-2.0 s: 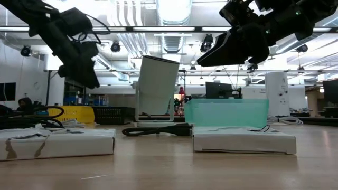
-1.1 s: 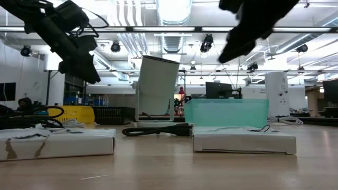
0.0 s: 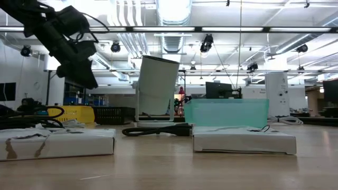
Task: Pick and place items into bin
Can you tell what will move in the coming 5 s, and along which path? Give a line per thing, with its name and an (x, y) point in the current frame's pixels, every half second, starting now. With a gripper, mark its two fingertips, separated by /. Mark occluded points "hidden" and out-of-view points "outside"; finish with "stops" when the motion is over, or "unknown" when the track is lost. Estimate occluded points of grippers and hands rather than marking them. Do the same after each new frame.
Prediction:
pink plug adapter: hidden hidden hidden hidden hidden hidden hidden (335, 91) (298, 80) (258, 55) (233, 30)
robot's left gripper: (91, 86)/(95, 85) (90, 88)/(94, 87) (90, 88)/(94, 86) (91, 87)/(94, 86) (91, 87)/(94, 86) (91, 87)/(95, 86) (91, 87)/(95, 86) (91, 87)/(94, 86) (94, 85)/(98, 83) (98, 81)/(101, 80) (116, 29)/(108, 24)
robot's right gripper: outside outside outside outside outside outside outside outside (286, 71)/(280, 71) (249, 64)/(242, 68) (231, 24)/(227, 26)

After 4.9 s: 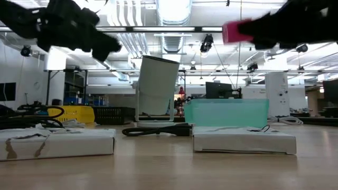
pink plug adapter: (238, 31) (214, 23) (211, 26) (211, 24) (210, 23) (210, 22) (210, 22) (210, 22) (210, 22) (211, 23) (208, 22)
white swivel cylinder on stand: (157, 90) (157, 90) (157, 90) (166, 90) stops
robot's left gripper: (121, 42)/(116, 37) (121, 25)/(112, 22) (139, 36)/(129, 32) (171, 35)/(162, 30) (175, 28)/(168, 25) (180, 27)/(177, 25) (184, 29)/(182, 25) (201, 31)/(201, 27) (201, 28)/(202, 24) (203, 28)/(203, 26) (199, 26)/(199, 24)
robot's right gripper: (235, 30)/(230, 33) (210, 23)/(209, 25) (208, 25)/(207, 27) (208, 22)/(206, 25) (208, 22)/(206, 25) (207, 20)/(206, 23) (207, 20)/(205, 23) (207, 20)/(205, 23) stops

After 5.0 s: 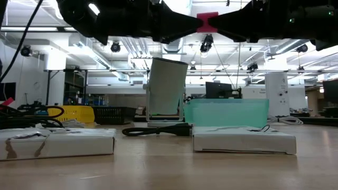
pink plug adapter: (208, 22) (175, 14) (132, 20) (110, 53) (97, 66) (80, 77) (75, 88) (72, 100) (69, 106) hidden hidden
robot's left gripper: (199, 26)/(199, 24) (170, 18)/(166, 14) (129, 24)/(126, 20) (105, 52)/(106, 51) (92, 62)/(95, 63) (75, 71)/(79, 73) (69, 83)/(73, 85) (67, 96)/(70, 99) (67, 99)/(70, 102) (69, 94)/(74, 99) (103, 77)/(107, 78)

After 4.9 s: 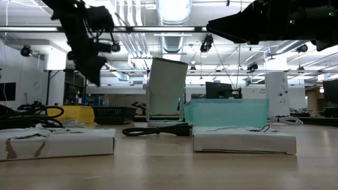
bundled white cable: (62, 125) (62, 125) (62, 125) (62, 125) (62, 125) (62, 125) (77, 109) (101, 83) (125, 56) (155, 43) (186, 42)
robot's left gripper: (94, 80)/(99, 83) (113, 67)/(109, 64) (103, 95)/(92, 95) (92, 109)/(79, 109) (61, 120)/(49, 121) (57, 124)/(45, 127) (51, 129)/(46, 131) (68, 107)/(67, 107) (122, 62)/(121, 62) (157, 56)/(157, 55) (190, 53)/(190, 53)

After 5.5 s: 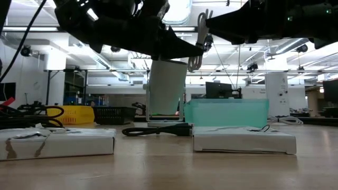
bundled white cable: (200, 41) (200, 40) (200, 40) (200, 46) (205, 55) (218, 66) (230, 70) (231, 72) (220, 71) (221, 77) (225, 108)
robot's left gripper: (200, 52)/(200, 52) (200, 50)/(200, 50) (200, 51)/(200, 51) (197, 55)/(198, 55) (177, 56)/(176, 52) (165, 58)/(163, 53) (164, 60)/(162, 55) (158, 70)/(156, 68) stops
robot's right gripper: (205, 24)/(203, 28) (202, 23)/(201, 27) (200, 24)/(200, 25) (200, 31)/(200, 31) (203, 44)/(204, 44) (214, 57)/(215, 57) (224, 58)/(225, 58) (226, 66)/(226, 66) (220, 62)/(220, 62) (220, 66)/(220, 65) (220, 65)/(220, 64)

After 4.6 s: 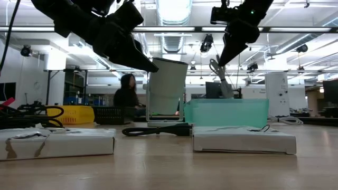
bundled white cable: (222, 78) (226, 115) stops
bundled white cable: (280, 120) (280, 120) (280, 120) (280, 120) (280, 120) (280, 120) (280, 120) (280, 120) (281, 120) (283, 115) (270, 101)
robot's right gripper: (221, 66)/(220, 65) (220, 65)/(220, 64) (239, 67)/(241, 65) (259, 79)/(261, 76) (270, 93)/(274, 92) (277, 107)/(280, 105) (270, 109)/(274, 107) (269, 121)/(271, 118) (271, 120)/(272, 119) (283, 117)/(283, 117) (282, 107)/(282, 107)

